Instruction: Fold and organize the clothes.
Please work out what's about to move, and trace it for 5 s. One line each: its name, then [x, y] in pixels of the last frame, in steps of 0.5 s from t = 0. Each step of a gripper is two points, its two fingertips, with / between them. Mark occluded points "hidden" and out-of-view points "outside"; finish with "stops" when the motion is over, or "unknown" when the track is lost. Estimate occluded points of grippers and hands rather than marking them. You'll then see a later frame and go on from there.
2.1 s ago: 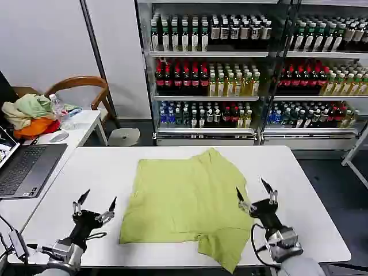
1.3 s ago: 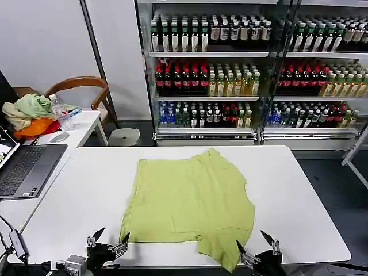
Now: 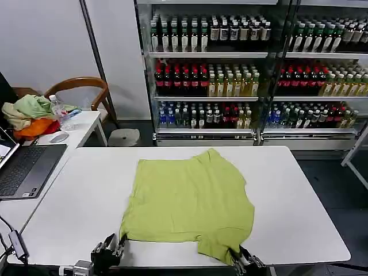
light green T-shirt: [191, 204] [191, 203] [192, 194] [191, 187] stops
robot's left gripper: [120, 237]/[121, 237] [123, 229]/[125, 229] [126, 208]/[127, 209] [129, 193]/[130, 193] [131, 187]/[132, 187] [123, 185]/[141, 189] [118, 183]/[135, 186] [119, 196]/[137, 200] [129, 202]/[130, 202] [132, 203]/[133, 204] [133, 204]/[134, 204]
robot's right gripper: [234, 251]/[234, 251] [233, 238]/[233, 238] [239, 210]/[239, 210] [236, 193]/[236, 193] [233, 191]/[233, 191] [225, 192]/[242, 188] [230, 188]/[248, 185] [238, 198]/[256, 195] [247, 206]/[247, 206] [245, 208]/[245, 208] [245, 208]/[245, 208]

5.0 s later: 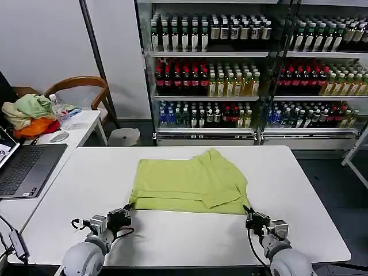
light green T-shirt: [190, 184] [190, 188] [189, 201] [188, 210] [187, 214] stops
robot's left gripper: [133, 204]/[134, 204] [130, 206]/[131, 206] [121, 221]/[122, 221] [104, 231]/[125, 237] [105, 208]/[126, 215] [113, 185]/[131, 191] [116, 179]/[133, 183] [127, 182]/[129, 182] stops
robot's right gripper: [245, 208]/[245, 208] [247, 210]/[247, 210] [250, 225]/[250, 225] [241, 240]/[262, 235] [243, 211]/[264, 206] [225, 179]/[243, 176] [207, 169]/[223, 166] [209, 168]/[210, 168] [208, 169]/[208, 169] [211, 167]/[211, 167] [219, 173]/[219, 173]

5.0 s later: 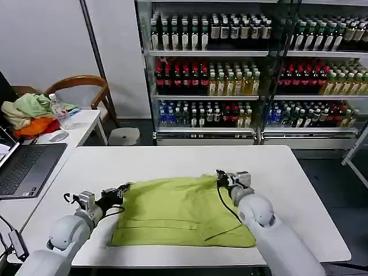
light green T-shirt: [185, 213] [184, 218] [183, 220] [183, 222] [183, 223] [183, 223] [183, 223] [183, 223] [184, 223] [166, 221] [144, 219]
robot's left gripper: [129, 183]/[130, 184] [125, 192]/[126, 192] [123, 198]/[124, 199] [122, 201]/[123, 201] [121, 208]/[122, 208] [111, 206]/[129, 211] [113, 206]/[132, 208] [115, 211]/[135, 210] [126, 216]/[128, 216] [130, 215]/[131, 215] [105, 209]/[106, 209]
robot's right gripper: [219, 173]/[219, 173] [221, 189]/[221, 189] [222, 196]/[222, 196] [223, 201]/[223, 201] [222, 208]/[222, 208] [219, 209]/[238, 204] [235, 202]/[255, 197] [242, 200]/[264, 196] [244, 201]/[265, 197] [243, 203]/[265, 199] [243, 200]/[265, 196]

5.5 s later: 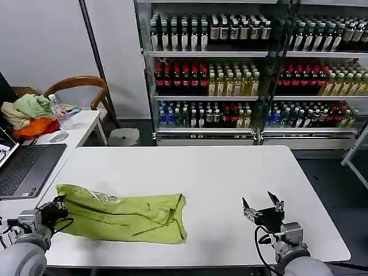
light green T-shirt: [121, 217] [137, 217] [147, 217] [149, 218] [149, 219] [149, 219] [149, 219] [148, 218] [130, 213] [84, 205] [98, 210]
robot's left gripper: [63, 194]/[64, 194] [107, 193]/[108, 193] [142, 197]/[142, 197] [149, 195]/[169, 200] [154, 188]/[173, 191] [117, 199]/[137, 200] [118, 210]/[119, 210] [124, 215]/[125, 215] [110, 199]/[110, 199] [59, 177]/[59, 177] [116, 196]/[117, 196]
robot's right gripper: [245, 198]/[266, 194] [249, 196]/[271, 191] [251, 198]/[273, 193] [252, 198]/[273, 193] [250, 197]/[272, 192] [251, 194]/[273, 189] [252, 194]/[274, 189] [250, 194]/[272, 190] [250, 193]/[272, 189] [245, 189]/[266, 185] [246, 192]/[267, 188]

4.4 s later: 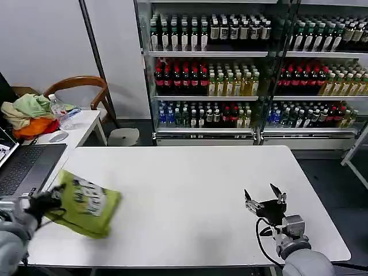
light green T-shirt: [82, 204] [92, 210] [124, 209] [151, 208] [160, 210] [167, 211] [167, 211] [167, 211] [167, 211] [170, 211] [176, 210]
robot's left gripper: [65, 184]/[65, 184] [100, 190]/[101, 190] [153, 202]/[154, 202] [165, 186]/[185, 189] [174, 178]/[194, 180] [116, 172]/[137, 175] [90, 171]/[112, 174] [84, 172]/[106, 175] [86, 176]/[108, 179] [86, 178]/[108, 181] [87, 179]/[109, 182]
robot's right gripper: [246, 190]/[268, 185] [246, 191]/[268, 187] [249, 190]/[271, 186] [254, 180]/[276, 176] [250, 176]/[271, 171] [238, 174]/[258, 169] [212, 188]/[230, 182] [191, 210]/[209, 206] [193, 214]/[193, 214] [192, 214]/[192, 214] [199, 206]/[199, 206]

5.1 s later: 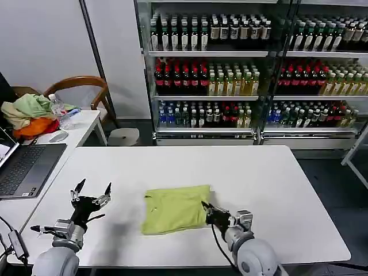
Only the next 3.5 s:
light green T-shirt: [178, 209] [194, 201] [204, 197] [206, 198] stops
robot's left gripper: [88, 179]/[110, 182] [90, 179]/[112, 182] [91, 180]/[113, 183] [92, 180]/[114, 183] [93, 179]/[115, 182] [97, 175]/[119, 179] [98, 167]/[120, 172] [97, 161]/[119, 166]
robot's right gripper: [202, 204]/[202, 204] [219, 191]/[219, 191] [231, 189]/[231, 189] [231, 192]/[231, 192] [225, 194]/[243, 193] [242, 179]/[262, 176] [257, 161]/[277, 158] [260, 156]/[280, 153]

